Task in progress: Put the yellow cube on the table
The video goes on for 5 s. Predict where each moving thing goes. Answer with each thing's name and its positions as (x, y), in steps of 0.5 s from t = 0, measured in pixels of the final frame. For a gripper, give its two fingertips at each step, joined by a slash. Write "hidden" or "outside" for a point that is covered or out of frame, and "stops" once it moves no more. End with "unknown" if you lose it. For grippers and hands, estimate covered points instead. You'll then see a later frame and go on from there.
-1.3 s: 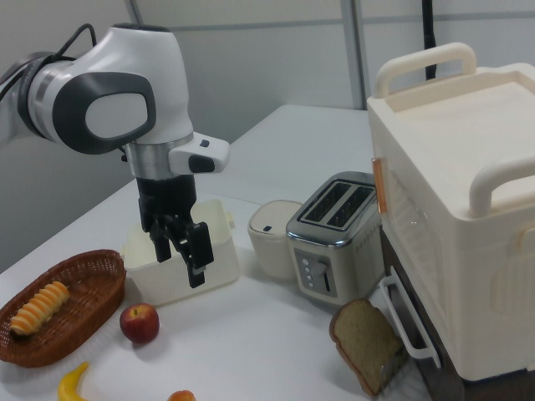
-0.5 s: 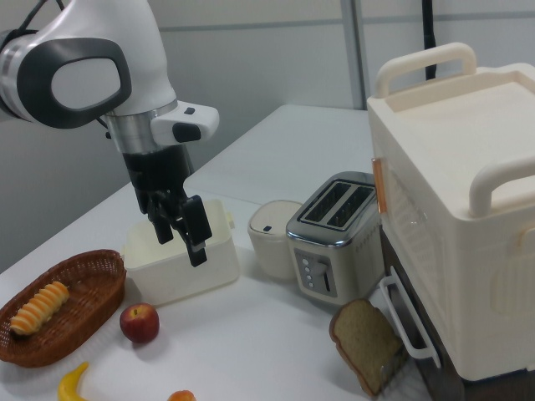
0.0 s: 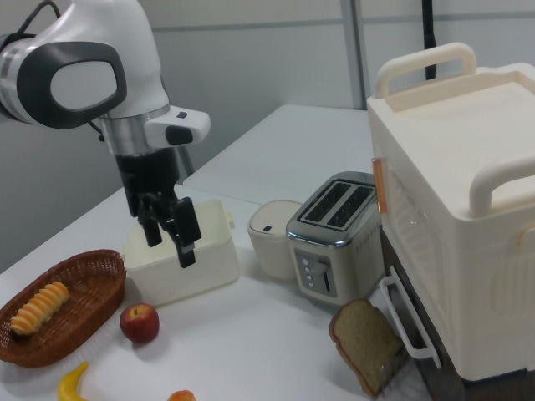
gripper: (188, 265)/(158, 246) (184, 271)/(154, 252) (203, 287)/(173, 268) (208, 290)/(177, 271) (219, 293)/(188, 273) (281, 328)/(240, 300) (311, 354)/(263, 323) (344, 397)/(289, 363) outside outside outside

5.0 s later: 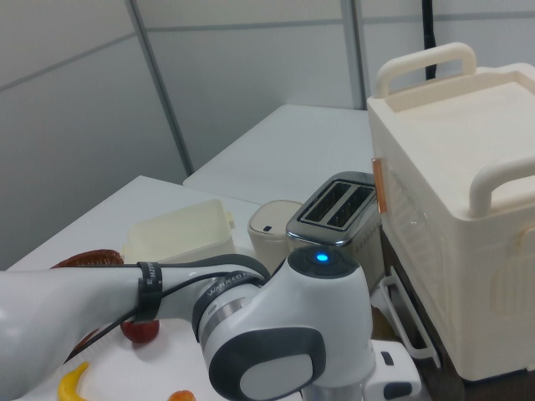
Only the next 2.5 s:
gripper: outside outside (225, 338)/(207, 329) (204, 338)/(182, 325) (209, 312)/(188, 298) (209, 281)/(181, 264)

